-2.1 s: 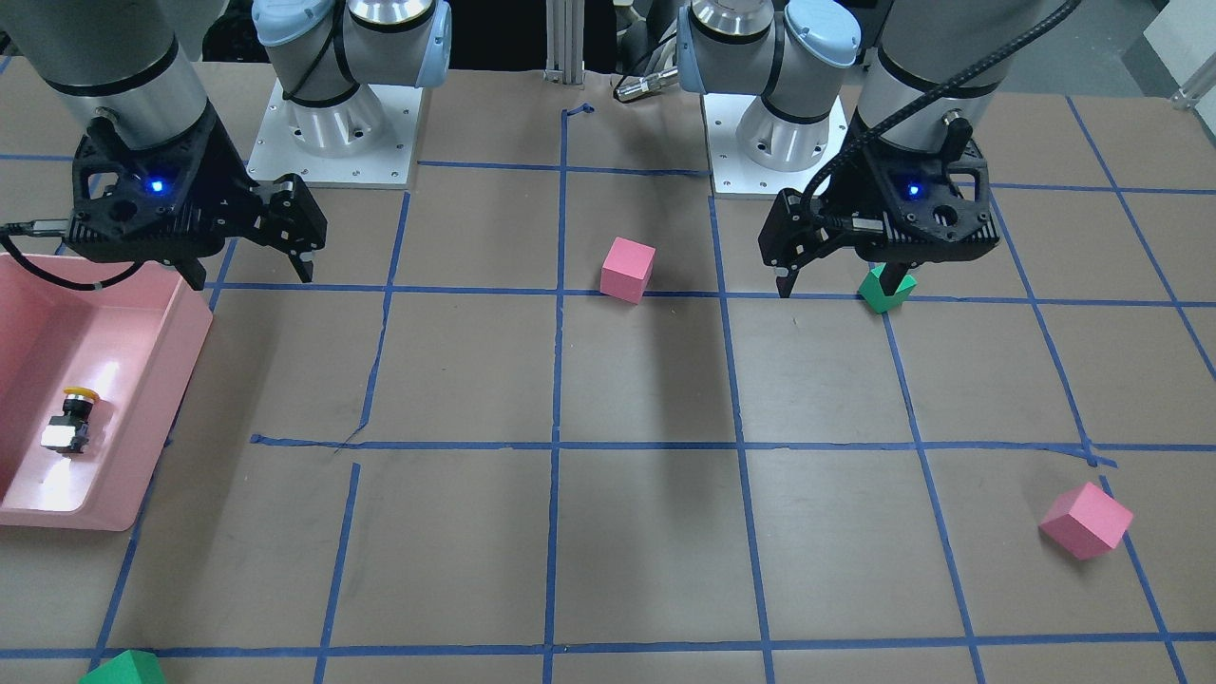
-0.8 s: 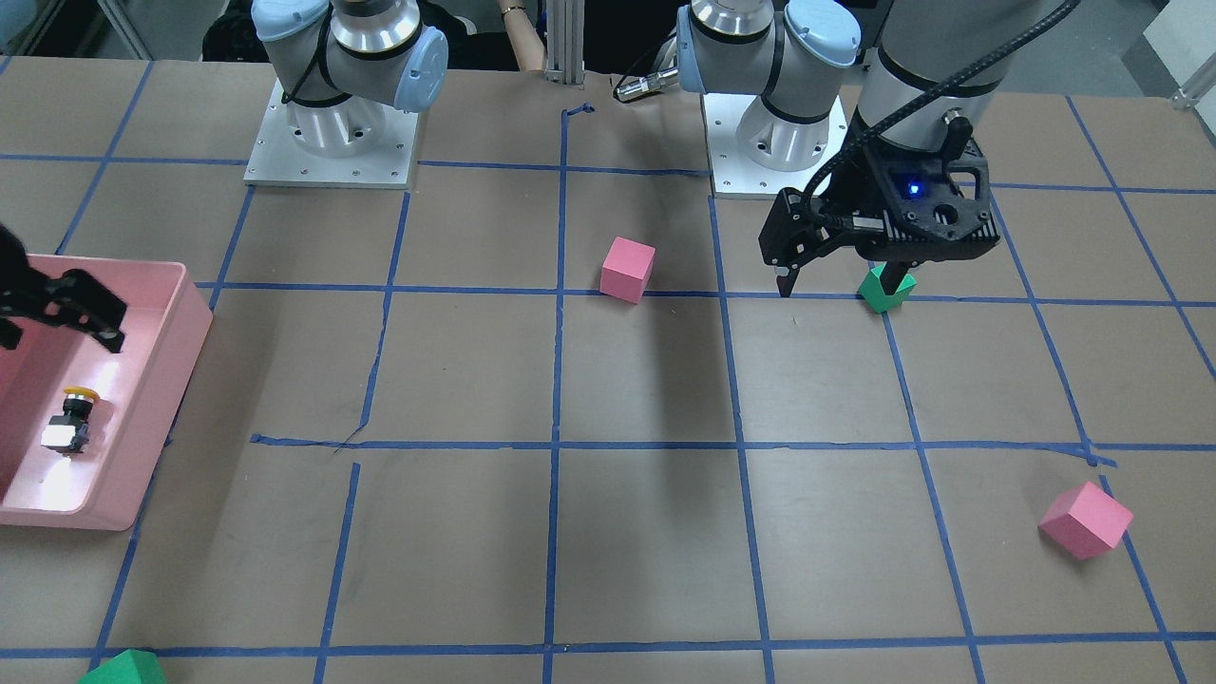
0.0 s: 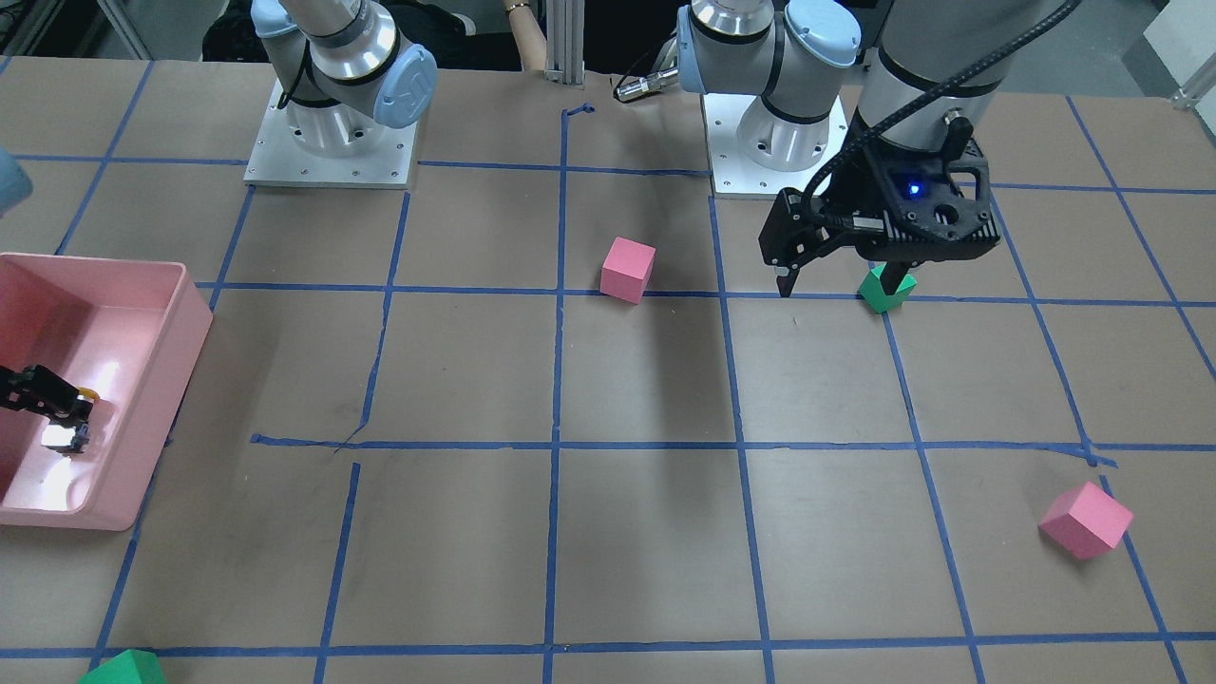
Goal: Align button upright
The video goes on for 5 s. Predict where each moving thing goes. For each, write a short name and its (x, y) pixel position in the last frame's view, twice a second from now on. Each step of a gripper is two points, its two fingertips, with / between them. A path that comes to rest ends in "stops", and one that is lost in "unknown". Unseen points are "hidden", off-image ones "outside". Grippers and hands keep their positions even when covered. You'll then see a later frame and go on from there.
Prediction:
yellow-capped black push button: (70, 422) (70, 422) (70, 422) (70, 422) (70, 422) (67, 422) (56, 421) (6, 414) hidden hidden hidden
robot's right gripper: (72, 423)/outside (82, 423)/(6, 422) (88, 430)/(14, 430) (93, 443)/(19, 442) (105, 439)/(35, 439) (94, 442)/(53, 441) (71, 445)/(39, 445) (17, 440)/outside (121, 447)/(78, 451) (372, 450)/(334, 450) (533, 453)/(499, 452)

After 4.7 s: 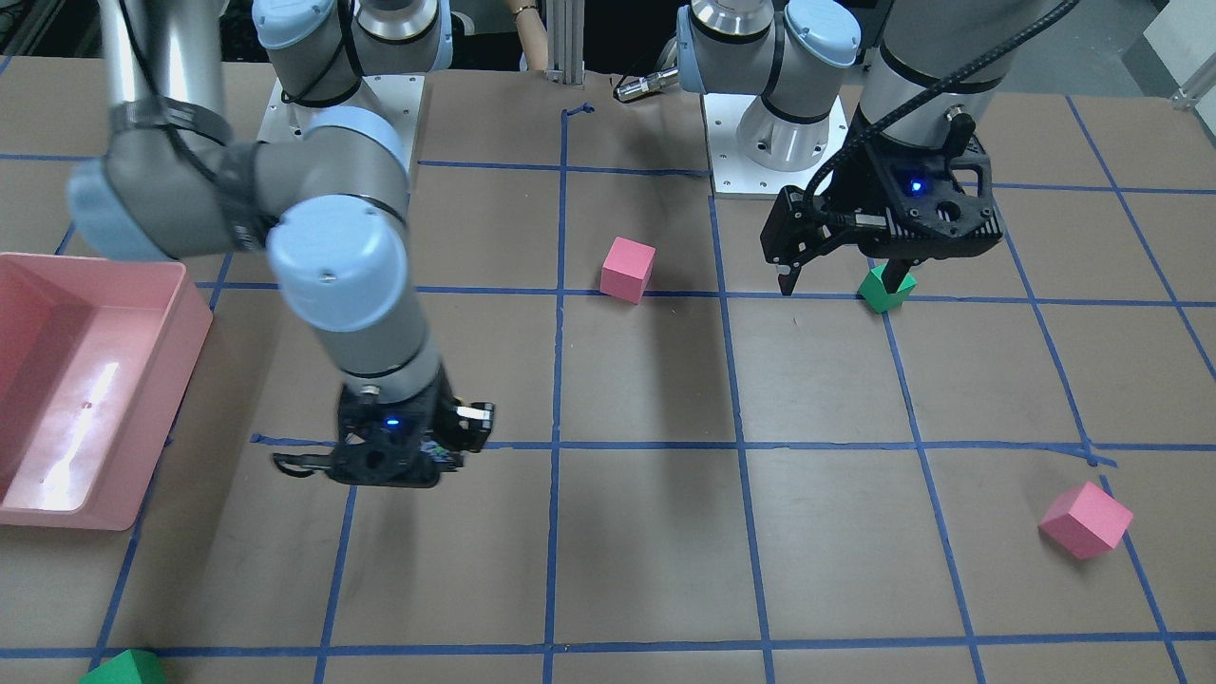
robot's right gripper: (455, 455)/(419, 454) (574, 450)/(542, 450) (592, 451)/(562, 452) (589, 449)/(560, 450) (586, 448)/(557, 449) (588, 445)/(553, 447) (563, 437)/(500, 444) (401, 357)/(311, 357) (348, 257)/(245, 255) (338, 251)/(235, 247) (340, 253)/(238, 248)

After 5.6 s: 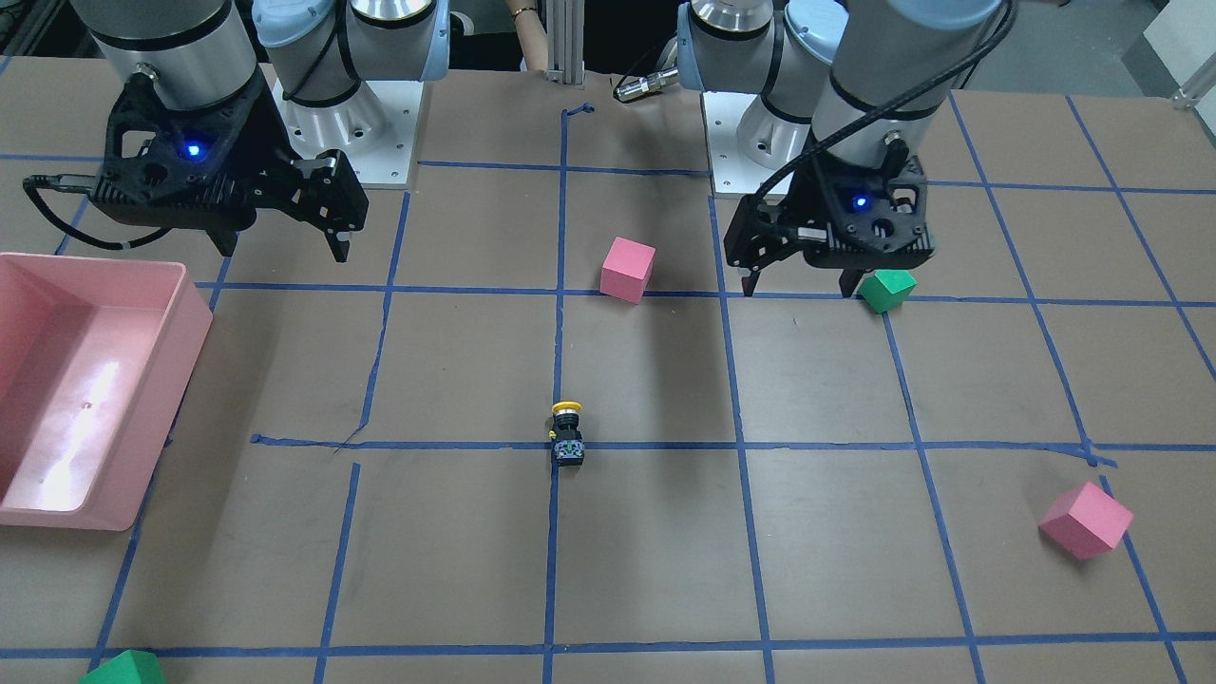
yellow-capped black push button: (566, 433) (566, 433) (566, 433) (566, 433) (566, 433) (566, 433) (563, 432) (562, 420) (561, 407) stops
robot's left gripper: (840, 290)/(751, 291) (747, 330)/(666, 336) (684, 348)/(614, 357) (639, 386)/(570, 388) (604, 416)/(536, 412) (595, 424)/(533, 418) (576, 429)/(552, 426) (594, 437)/(568, 435) (597, 405)/(571, 404) (559, 372)/(539, 383) (541, 380)/(529, 399)

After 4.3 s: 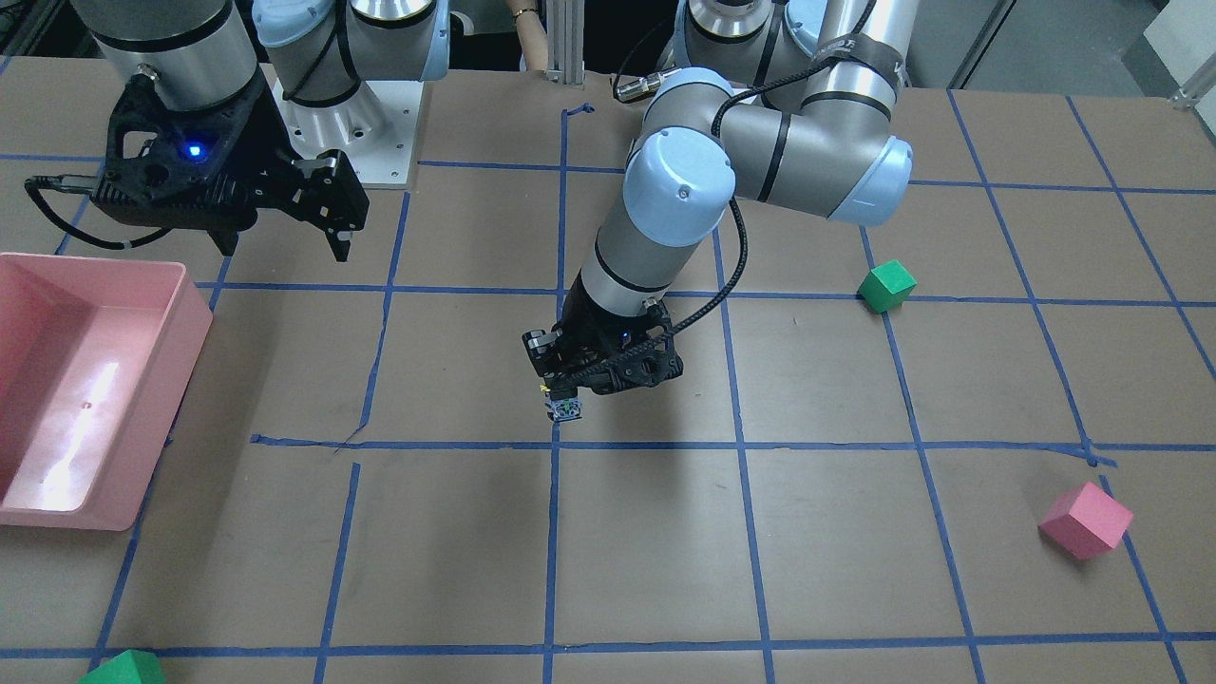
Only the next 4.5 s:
yellow-capped black push button: (560, 399) (555, 402) (550, 404) (547, 410) (545, 416) stops
robot's left gripper: (576, 378)/(551, 383) (546, 376)/(532, 394) (552, 392)/(542, 412) (548, 399)/(537, 419) (553, 407)/(543, 427) (575, 404)/(550, 446) (616, 414)/(568, 458) (724, 353)/(645, 359) (814, 289)/(718, 281) (827, 270)/(733, 267)

